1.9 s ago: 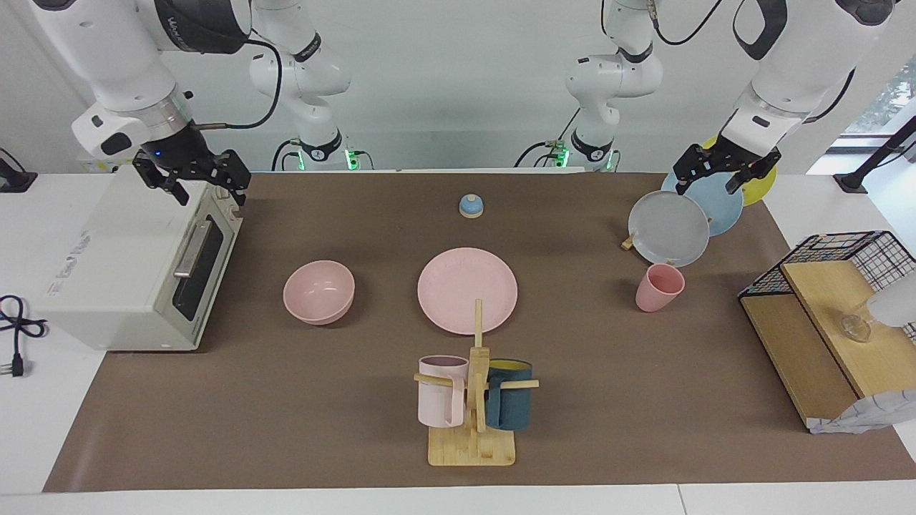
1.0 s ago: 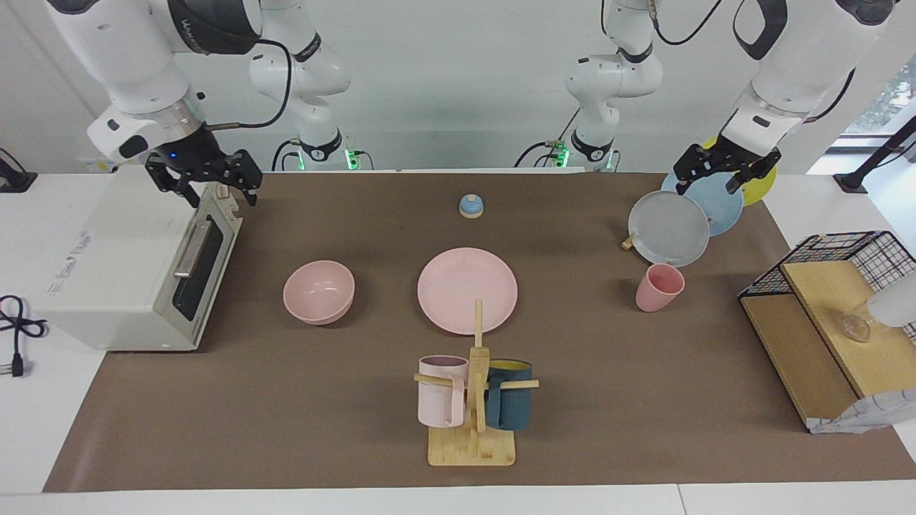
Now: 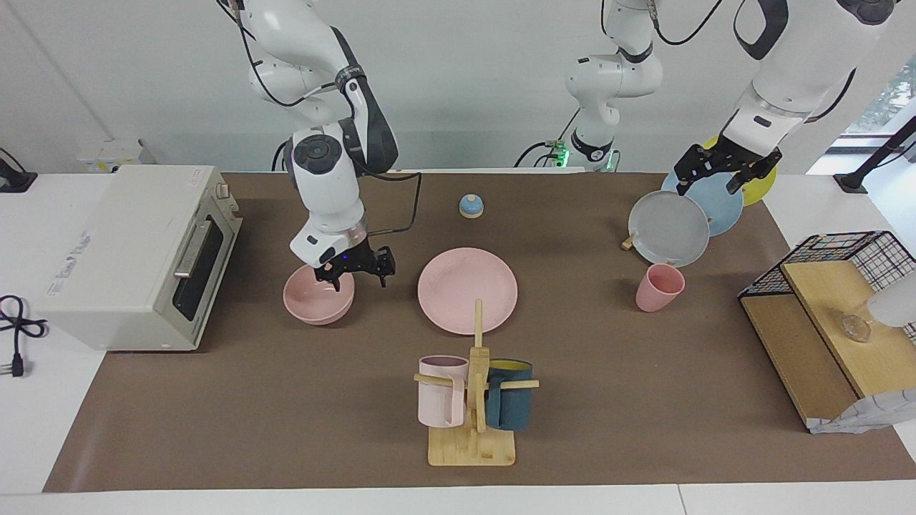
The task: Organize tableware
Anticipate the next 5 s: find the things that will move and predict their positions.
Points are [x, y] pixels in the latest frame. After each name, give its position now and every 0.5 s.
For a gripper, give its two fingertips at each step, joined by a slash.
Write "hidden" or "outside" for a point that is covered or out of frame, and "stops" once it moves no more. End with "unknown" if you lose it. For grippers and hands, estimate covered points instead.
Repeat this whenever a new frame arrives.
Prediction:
pink bowl: [319, 292] [319, 292] [319, 292] [328, 287] [378, 277] [453, 266] [463, 272] stops
pink handleless cup: [660, 288] [660, 288] [660, 288] [660, 288] [660, 288] [660, 288] [660, 288] [660, 287] [659, 285] [657, 283] [610, 265]
robot's left gripper: [684, 192]/[730, 190] [685, 192]/[731, 190] [687, 194]/[733, 192] [687, 197]/[733, 196] [681, 220]/[726, 219] [646, 281]/[687, 281] [637, 284]/[675, 283] [630, 281]/[666, 278] [636, 285]/[650, 283] [642, 284]/[644, 283] [599, 250]/[601, 250]
robot's right gripper: [340, 288]/[381, 285] [339, 287]/[372, 285] [343, 290]/[364, 289] [349, 291]/[352, 291] [422, 273]/[424, 273] [483, 271]/[486, 271] [492, 274]/[494, 274] [493, 275]/[495, 275] [481, 274]/[506, 274] [426, 273]/[470, 274] [278, 235]/[328, 242]

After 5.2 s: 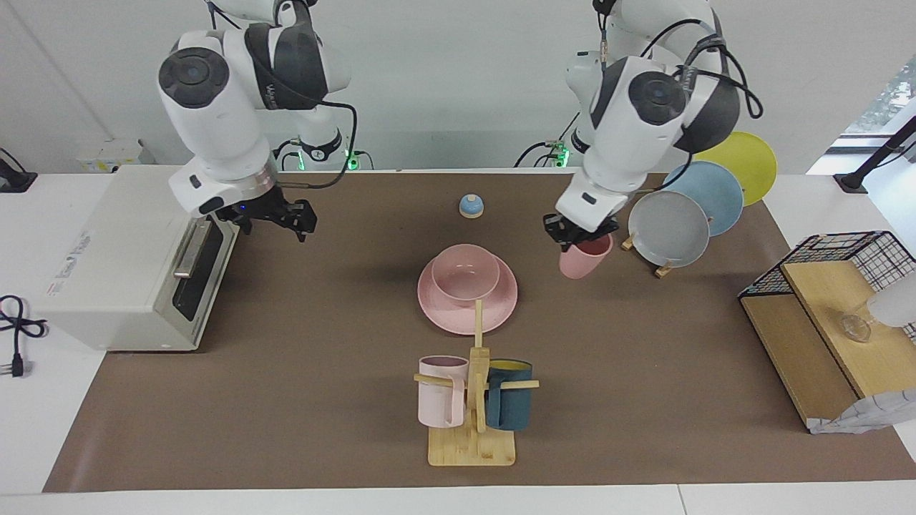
pink handleless cup: [585, 256] [492, 255] [477, 264] [475, 271] [472, 273] [468, 270] stops
robot's left gripper: [556, 248]/[558, 248] [469, 250]/[471, 250] [456, 269]/[458, 269] [456, 279]/[458, 278] [455, 281]/[458, 280] [441, 282]/[467, 276] [447, 268]/[487, 259] [545, 228]/[587, 218] [661, 217]/[703, 214] [675, 220]/[718, 216] [677, 187]/[721, 182]
robot's right gripper: [246, 230]/[297, 236] [199, 205]/[251, 210] [181, 202]/[235, 204] [187, 205]/[238, 205] [185, 204]/[236, 204] [178, 200]/[229, 201] [175, 198]/[226, 199] [161, 194]/[211, 196] [157, 192]/[207, 194] [156, 190]/[207, 192] [163, 190]/[215, 190]

